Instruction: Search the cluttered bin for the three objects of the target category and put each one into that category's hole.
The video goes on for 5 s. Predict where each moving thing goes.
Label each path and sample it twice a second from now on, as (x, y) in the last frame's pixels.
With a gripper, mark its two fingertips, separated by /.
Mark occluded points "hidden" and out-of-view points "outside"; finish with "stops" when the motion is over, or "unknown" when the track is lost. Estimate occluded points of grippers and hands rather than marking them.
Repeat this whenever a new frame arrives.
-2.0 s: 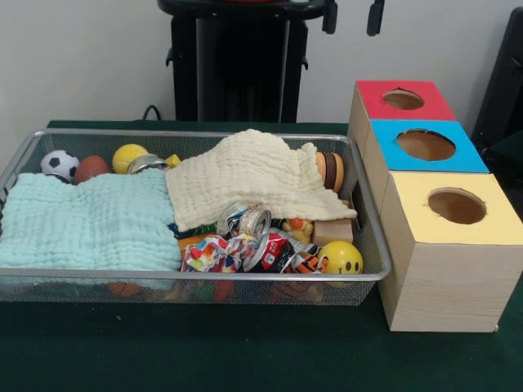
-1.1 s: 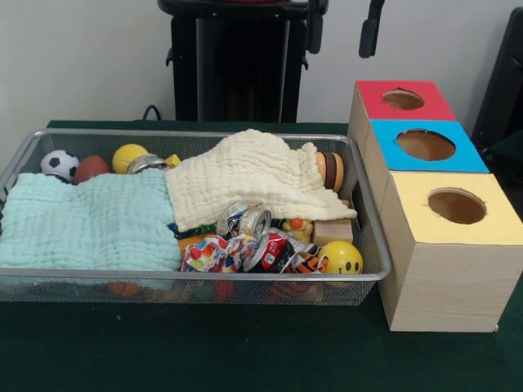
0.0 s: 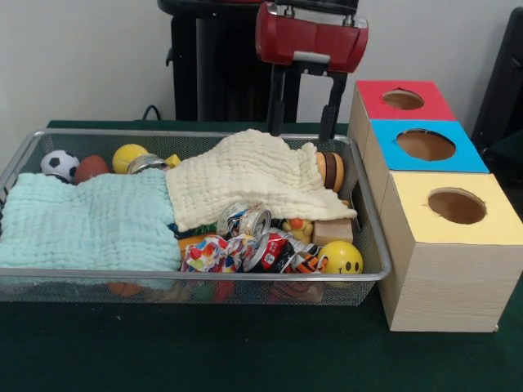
gripper: (315, 129)/(276, 125) (324, 155)/(290, 152) (323, 164)/(291, 162) (311, 180)/(281, 178) (292, 208)/(261, 205) (298, 205)/(267, 203) (327, 196)/(297, 194) (330, 201)/(301, 200) (324, 209)/(296, 208) (325, 210)/(296, 208) (326, 199)/(296, 197)

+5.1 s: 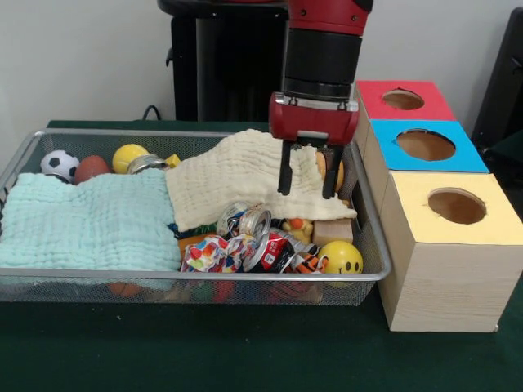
gripper: (324, 197)/(292, 195) (299, 197)/(267, 194) (309, 212)/(277, 209) (319, 216)/(288, 214) (316, 223)/(287, 221) (309, 227)/(279, 225) (297, 228)/(267, 225) (301, 225)/(271, 222) (304, 225)/(275, 222) (302, 231)/(274, 229) (299, 242)/(270, 239)

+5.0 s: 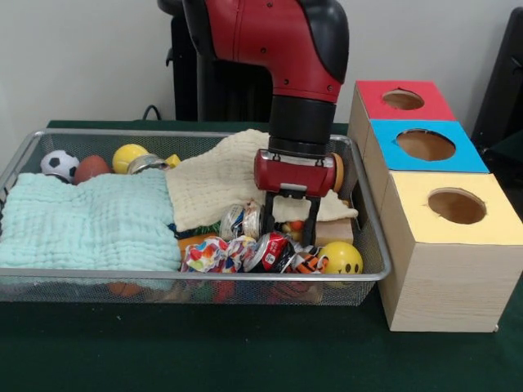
cream cloth: (248, 180) (248, 180) (248, 180) (248, 180) (248, 178) (248, 178) (248, 178) (249, 180) (251, 179) (259, 168) (275, 153)
yellow plush duck: (296, 230) (295, 230) (296, 230) (297, 229) (297, 225) (297, 225) (297, 225) (298, 225) (299, 223) (317, 182) (336, 139)
gripper: (298, 243)/(269, 240) (296, 246)/(267, 244) (298, 243)/(268, 240) (302, 235)/(273, 232) (306, 221)/(278, 217) (306, 220)/(278, 216) (305, 221)/(278, 216) (296, 220)/(295, 220) (297, 219)/(297, 218) (318, 174)/(318, 174) (337, 123)/(336, 123)

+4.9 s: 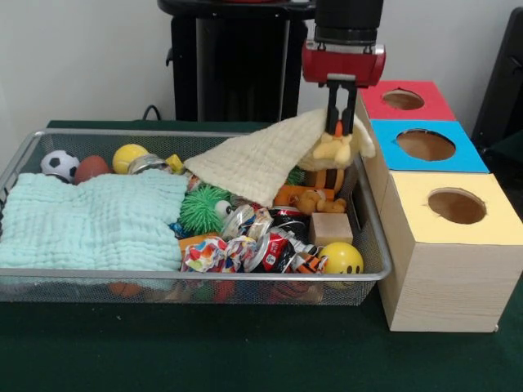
cream cloth: (272, 156) (285, 142) (281, 139) (270, 150) (261, 154) (254, 154) (244, 154) (225, 157) (197, 162) (170, 161) (159, 164)
yellow plush duck: (334, 145) (341, 117) (331, 111) (306, 135) (273, 141) (246, 142) (219, 144) (185, 147) (146, 153) (112, 158) (96, 167)
gripper: (336, 128)/(335, 128) (341, 103)/(341, 103) (328, 100)/(328, 100) (303, 126)/(303, 126) (272, 130)/(272, 130) (248, 130)/(248, 130) (219, 132)/(218, 132) (189, 134)/(189, 133) (149, 139)/(149, 139) (110, 145)/(110, 145) (99, 154)/(98, 154)

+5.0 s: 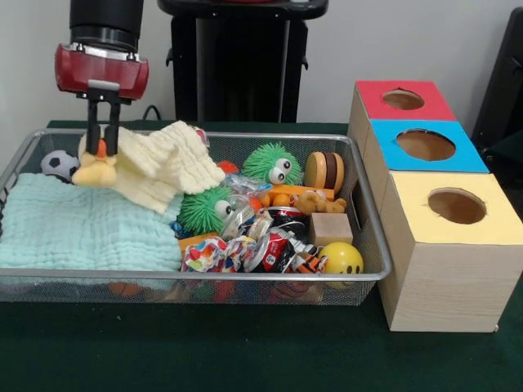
cream cloth: (159, 164) (152, 173) (144, 178) stops
yellow plush duck: (96, 167) (86, 215) stops
gripper: (98, 153)/(98, 153) (127, 163)/(92, 162) (136, 166)/(102, 166) (140, 167)/(106, 166) (140, 169)/(105, 168) (178, 216)/(147, 216) (205, 239)/(176, 240) (140, 213)/(109, 211) (73, 162)/(73, 162) (105, 144)/(104, 144) (156, 151)/(124, 148)

